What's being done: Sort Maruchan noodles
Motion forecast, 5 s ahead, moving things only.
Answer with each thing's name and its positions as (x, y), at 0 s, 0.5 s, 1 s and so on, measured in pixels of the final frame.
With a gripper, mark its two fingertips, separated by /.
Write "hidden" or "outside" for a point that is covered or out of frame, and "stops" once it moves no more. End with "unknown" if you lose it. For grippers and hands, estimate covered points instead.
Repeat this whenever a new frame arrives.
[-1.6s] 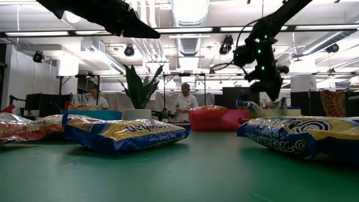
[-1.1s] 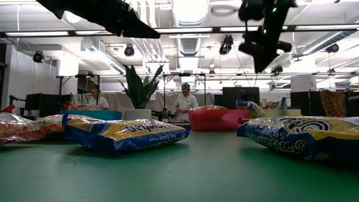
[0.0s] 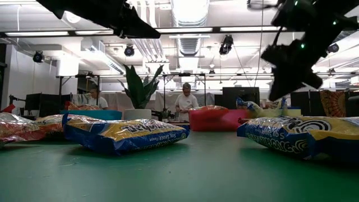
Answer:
red Maruchan noodle packet: (266, 127) (236, 127) (217, 127) stops
robot's left gripper: (159, 36)/(159, 36) (159, 36)/(159, 36) (160, 42)/(160, 41) (171, 71)/(172, 71) (179, 74)/(180, 74) (179, 80)/(180, 79) (182, 91)/(186, 88) (187, 99)/(190, 96) (197, 115)/(199, 112) (194, 133)/(195, 132) (194, 133)/(195, 132)
robot's right gripper: (272, 100)/(273, 100) (261, 125)/(262, 126) (227, 94)/(227, 95) (238, 103)/(239, 104) (239, 106)/(239, 107) (249, 118)/(249, 119) (235, 108)/(235, 109) (237, 110)/(241, 113) (237, 112)/(250, 123) (228, 116)/(241, 130) (214, 114)/(224, 131)

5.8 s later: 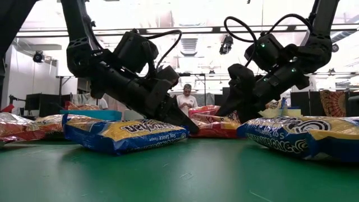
red Maruchan noodle packet: (214, 126) (214, 123) (209, 113) (204, 108) (204, 108) (201, 106) (194, 103) (181, 85) (132, 42) (95, 55) (98, 76)
robot's left gripper: (194, 132)/(196, 131) (194, 119)/(195, 118) (183, 85)/(184, 82) (181, 77)/(183, 70) (188, 89)/(190, 83) (189, 88)/(189, 88) (189, 80)/(189, 80) (180, 61)/(180, 61) (136, 14)/(136, 14) (102, 28)/(102, 28) (98, 57)/(98, 57)
robot's right gripper: (217, 118)/(221, 125) (218, 118)/(219, 122) (212, 100)/(212, 103) (205, 94)/(204, 96) (205, 95)/(204, 96) (204, 94)/(204, 96) (202, 90)/(201, 91) (202, 60)/(201, 68) (212, 20)/(211, 32) (207, 44)/(206, 53) (206, 49)/(205, 59)

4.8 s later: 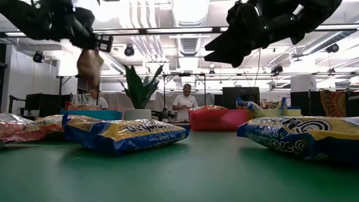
red Maruchan noodle packet: (90, 67) (111, 89) (111, 95) (112, 102) (112, 108) stops
robot's left gripper: (94, 46)/(94, 46) (106, 71)/(106, 71) (115, 81)/(115, 81) (115, 90)/(115, 90) (114, 93)/(115, 93) (115, 95)/(120, 96) (112, 92)/(119, 93) (114, 80)/(119, 81) (132, 51)/(131, 47) (116, 56)/(110, 50) (103, 113)/(97, 111)
robot's right gripper: (206, 49)/(205, 58) (206, 50)/(205, 59) (206, 50)/(205, 59) (207, 52)/(206, 61) (207, 52)/(206, 61) (205, 47)/(204, 58) (205, 46)/(206, 59) (220, 54)/(223, 72) (242, 13)/(247, 42) (277, 0)/(280, 35) (270, 62)/(279, 82)

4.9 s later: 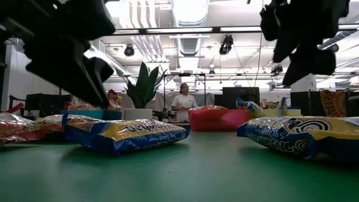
blue and yellow soy sauce noodle packet: (126, 135) (133, 135) (157, 132) (160, 131) (163, 126) (160, 117) (158, 108) (162, 100) (198, 98) (234, 95) (262, 94)
robot's left gripper: (106, 105)/(100, 103) (102, 136)/(97, 136) (131, 108)/(129, 110) (124, 137)/(122, 140) (129, 140)/(128, 143) (130, 138)/(129, 141) (127, 97)/(125, 99) (130, 38)/(129, 38) (136, 26)/(136, 27) (142, 29)/(142, 30) (142, 23)/(143, 25)
robot's right gripper: (279, 61)/(287, 81) (223, 70)/(232, 92) (197, 88)/(208, 104) (184, 112)/(201, 126) (155, 103)/(167, 128) (158, 109)/(164, 121) (161, 114)/(161, 115) (173, 78)/(173, 78) (230, 48)/(230, 48) (256, 69)/(257, 68) (258, 91)/(258, 91)

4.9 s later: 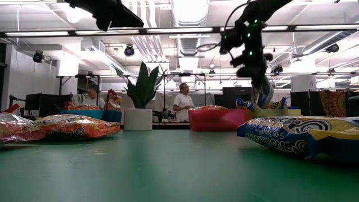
blue and yellow soy sauce noodle packet: (262, 93) (263, 98) (264, 105) (265, 114) stops
orange Maruchan noodle packet: (74, 127) (74, 127) (74, 127) (74, 127) (74, 127) (77, 127) (95, 127) (112, 127) (125, 127) (134, 127) (144, 127)
robot's left gripper: (142, 23)/(143, 25) (142, 24)/(143, 26) (142, 25)/(143, 26) (142, 24)/(143, 26) (142, 24)/(143, 26) (142, 25)/(143, 26) (116, 76)/(115, 76) (67, 124)/(63, 125) (127, 106)/(124, 108) (96, 128)/(92, 130) (109, 131)/(107, 133)
robot's right gripper: (258, 86)/(258, 86) (257, 102)/(257, 102) (256, 99)/(256, 98) (263, 113)/(263, 113) (261, 112)/(261, 112) (260, 96)/(264, 93) (245, 62)/(249, 64) (234, 61)/(237, 65) (211, 83)/(218, 90) (184, 99)/(196, 114) (157, 109)/(173, 125)

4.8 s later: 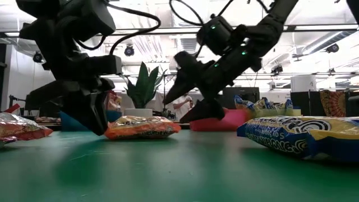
orange Maruchan noodle packet: (141, 127) (147, 127) (145, 125) (143, 123) (145, 123) (156, 115) (172, 107) (194, 104) (216, 100) (230, 100) (232, 105)
robot's left gripper: (105, 131)/(102, 134) (105, 127)/(102, 129) (120, 126)/(118, 128) (119, 132)/(117, 133) (123, 129)/(121, 130) (127, 113)/(125, 115) (130, 41)/(129, 41) (127, 17)/(127, 17) (126, 19)/(127, 19) (126, 20)/(127, 20) (128, 23)/(128, 24)
robot's right gripper: (166, 105)/(181, 121) (154, 115)/(169, 130) (153, 116)/(168, 133) (147, 105)/(160, 125) (152, 116)/(156, 122) (153, 111)/(155, 113) (176, 83)/(177, 84) (208, 62)/(209, 63) (228, 78)/(229, 79) (228, 103)/(229, 103) (236, 99)/(236, 99)

